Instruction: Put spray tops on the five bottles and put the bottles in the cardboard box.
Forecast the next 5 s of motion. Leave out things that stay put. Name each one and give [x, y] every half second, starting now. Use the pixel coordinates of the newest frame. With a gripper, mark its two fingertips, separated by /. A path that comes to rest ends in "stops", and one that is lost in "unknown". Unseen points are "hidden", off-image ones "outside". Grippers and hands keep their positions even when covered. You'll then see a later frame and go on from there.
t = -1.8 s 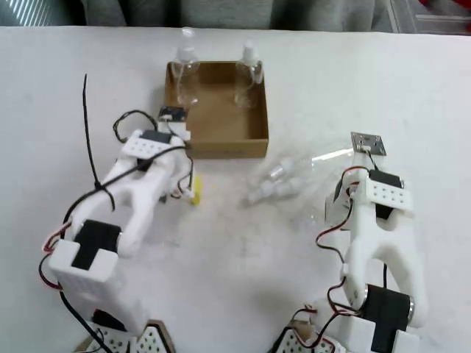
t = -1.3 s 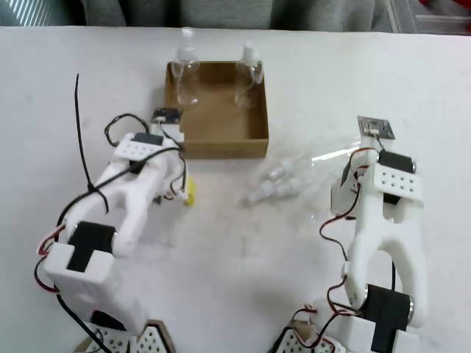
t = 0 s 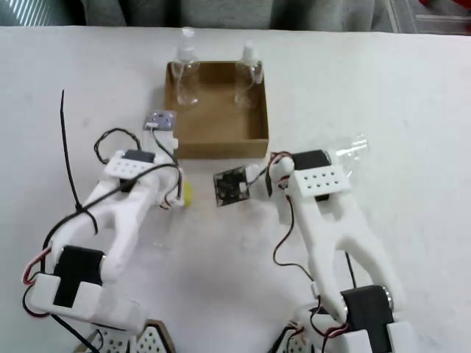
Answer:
clear plastic bottle: [159, 216] [159, 216] [158, 216] [158, 216] [158, 215] [158, 210] [158, 196] [155, 187] [154, 183] stops
white spray top: [264, 190] [264, 190] [264, 187] [262, 176] [265, 152] [271, 134] [252, 119] [247, 95] [233, 77] [213, 64] [194, 50]
clear plastic bottle: [333, 154] [333, 154] [333, 154] [332, 154] hidden [321, 149] [318, 147] hidden hidden hidden [317, 147]
clear plastic bottle: [325, 204] [327, 199] [329, 196] [330, 197] [327, 201] [327, 197] [325, 195] stops
left gripper: [149, 200]/[187, 205] [150, 200]/[188, 205] [150, 200]/[188, 205] [150, 200]/[188, 205] [150, 198]/[187, 203] [150, 188]/[188, 193] [149, 172]/[189, 176] [144, 165]/[186, 167] [144, 160]/[187, 162] [147, 156]/[189, 158] [150, 153]/[191, 154]
right gripper: [277, 206]/[273, 180] [273, 199]/[269, 181] [270, 192]/[265, 179] [267, 178]/[268, 168] [266, 149]/[276, 143] [272, 128]/[286, 126] [247, 112]/[262, 108] [240, 86]/[258, 87] [226, 67]/[245, 70] [207, 51]/[226, 56] [188, 36]/[208, 42]

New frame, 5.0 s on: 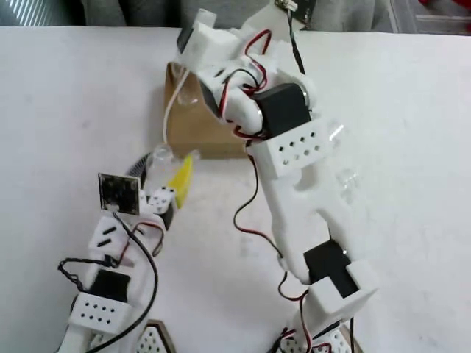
white spray top: [194, 50] [186, 58] [181, 63] [187, 58] [189, 54] [192, 67] [186, 93] [173, 114] [163, 124] [161, 130] [161, 134]
right gripper: [188, 36]/[208, 42] [181, 44]/[201, 49] [176, 49]/[196, 53] [182, 42]/[202, 47] [185, 38]/[205, 44] [186, 54]/[206, 59] [179, 83]/[198, 87] [164, 104]/[184, 107] [153, 117]/[173, 118] [151, 126]/[171, 125] [148, 133]/[171, 130]

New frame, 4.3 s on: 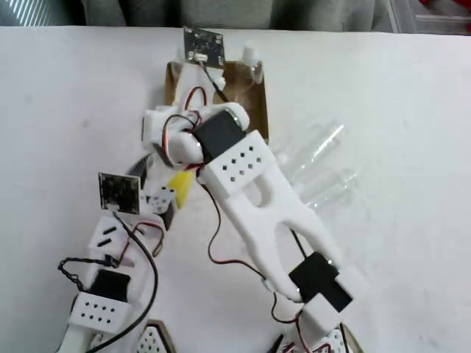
clear plastic bottle: [157, 182] [157, 182] [157, 182] [157, 182] [157, 182] [157, 182] [157, 182] [157, 182] [153, 161] [140, 132] [147, 76]
white spray top: [162, 129] [160, 132] [162, 135] [164, 142] [161, 141] [158, 140] [158, 140] [158, 140] [149, 134] [124, 115] [128, 41]
left gripper: [150, 153]/[191, 154] [150, 153]/[191, 154] [150, 153]/[191, 154] [151, 153]/[192, 154] [150, 153]/[192, 154] [150, 153]/[191, 154] [150, 153]/[191, 154] [150, 153]/[191, 154] [138, 138]/[186, 137] [118, 107]/[174, 107] [124, 49]/[181, 47]
right gripper: [152, 122]/[171, 123] [148, 132]/[171, 129] [148, 135]/[172, 131] [150, 143]/[175, 137] [155, 151]/[184, 140] [160, 159]/[194, 143] [180, 149]/[215, 135] [212, 141]/[222, 140] [247, 160]/[255, 155] [268, 171]/[274, 164] [268, 170]/[275, 164]

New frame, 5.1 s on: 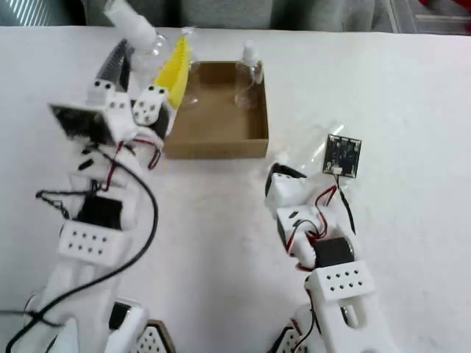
clear plastic bottle: [151, 65] [179, 79] [189, 90] [187, 95] [182, 96] [183, 96] [185, 97] [187, 99] [187, 98] [188, 99] [188, 103]
white spray top: [132, 25] [173, 35] [185, 50] [184, 56] [177, 58] [179, 59] [180, 60] [184, 62] [184, 60] [185, 61] [187, 68]
left gripper: [127, 37]/[184, 35] [166, 49]/[208, 50] [174, 65]/[213, 66] [172, 70]/[211, 70] [168, 71]/[204, 71] [169, 72]/[205, 72] [170, 74]/[206, 74] [172, 76]/[209, 76] [172, 74]/[209, 73] [174, 75]/[210, 74] [174, 76]/[222, 81]

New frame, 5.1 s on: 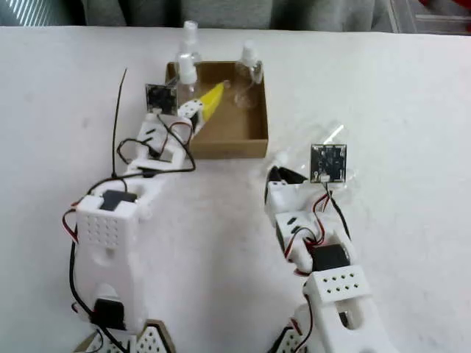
left gripper: [174, 76]/[224, 82] [169, 79]/[222, 90] [169, 79]/[221, 88] [168, 82]/[220, 88] [164, 101]/[216, 107] [154, 135]/[209, 143] [144, 168]/[202, 178] [135, 199]/[187, 207] [135, 209]/[165, 210] [138, 211]/[150, 215] [138, 212]/[150, 215]
right gripper: [272, 168]/[280, 168] [272, 168]/[280, 168] [272, 168]/[280, 168] [272, 168]/[280, 168] [273, 168]/[281, 168] [275, 168]/[283, 167] [278, 167]/[286, 167] [301, 166]/[309, 167] [319, 151]/[327, 152] [322, 141]/[334, 142] [312, 141]/[334, 145]

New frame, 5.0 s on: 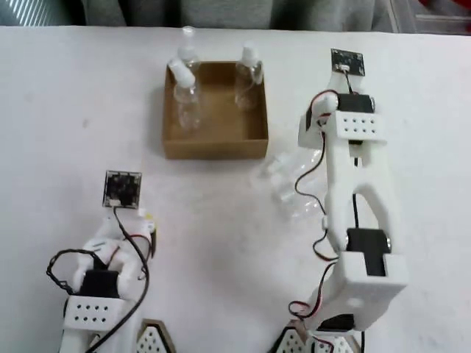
clear plastic bottle: [317, 147] [317, 147] [318, 144] [318, 140] [321, 124] [302, 130] [248, 178] [222, 229] [220, 241] [221, 243] [222, 245]
clear plastic bottle: [324, 194] [325, 199] [331, 208] [336, 212] [334, 200] [336, 201] [336, 201] [336, 201] [336, 201] [336, 201] hidden
white spray top: [293, 192] [291, 192] [296, 200] [298, 202] [291, 191] [291, 193] hidden hidden hidden hidden [291, 197]
left gripper: [138, 212]/[150, 215] [138, 212]/[150, 215] [138, 212]/[150, 215] [138, 212]/[150, 215] [138, 212]/[150, 215] [134, 212]/[146, 216] [124, 213]/[135, 217] stops
right gripper: [312, 141]/[334, 145] [302, 152]/[340, 154] [302, 159]/[336, 158] [301, 163]/[333, 158] [307, 151]/[341, 146] [298, 162]/[328, 151] [257, 210]/[277, 184] [243, 244]/[244, 216] [244, 254]/[239, 220] [250, 236]/[250, 204] [292, 219]/[310, 194]

